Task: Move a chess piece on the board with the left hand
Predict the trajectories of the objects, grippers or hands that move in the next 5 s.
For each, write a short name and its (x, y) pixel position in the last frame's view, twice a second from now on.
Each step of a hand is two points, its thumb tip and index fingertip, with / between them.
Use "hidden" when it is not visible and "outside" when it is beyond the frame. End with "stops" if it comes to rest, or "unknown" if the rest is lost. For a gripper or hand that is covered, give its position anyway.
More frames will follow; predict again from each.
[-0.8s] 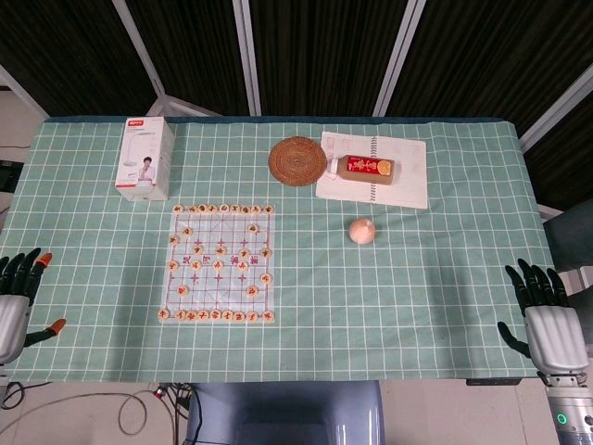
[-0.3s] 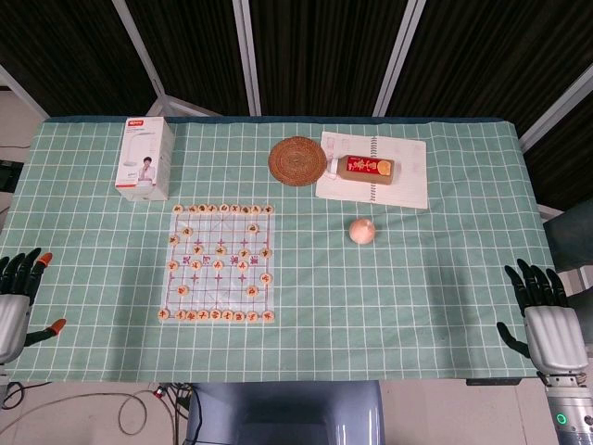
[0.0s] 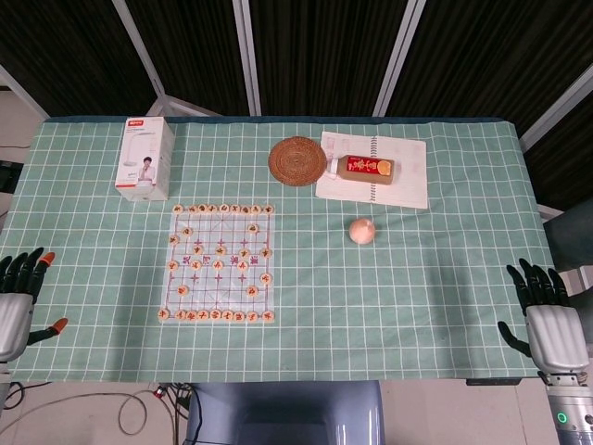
left robot hand: (66, 320)/(53, 254) (102, 304)/(102, 239) (151, 284)/(160, 231) (205, 273)/(216, 240) (242, 277)/(253, 252) (252, 286)/(264, 259) (259, 289)/(271, 265) (264, 286)/(271, 272) (264, 284)/(270, 273) (264, 277)/(270, 261) (263, 273)/(269, 257)

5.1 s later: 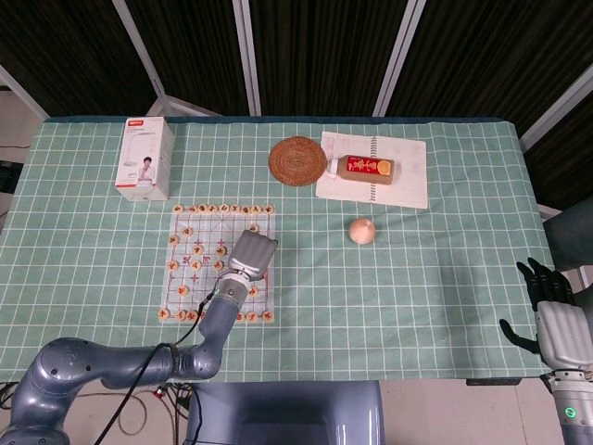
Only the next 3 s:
left robot hand: (263, 273)/(269, 257) (264, 273)/(270, 258) (265, 273)/(271, 258) (268, 275)/(278, 252) (271, 274)/(282, 246) (186, 283)/(194, 224) (101, 315)/(97, 252)

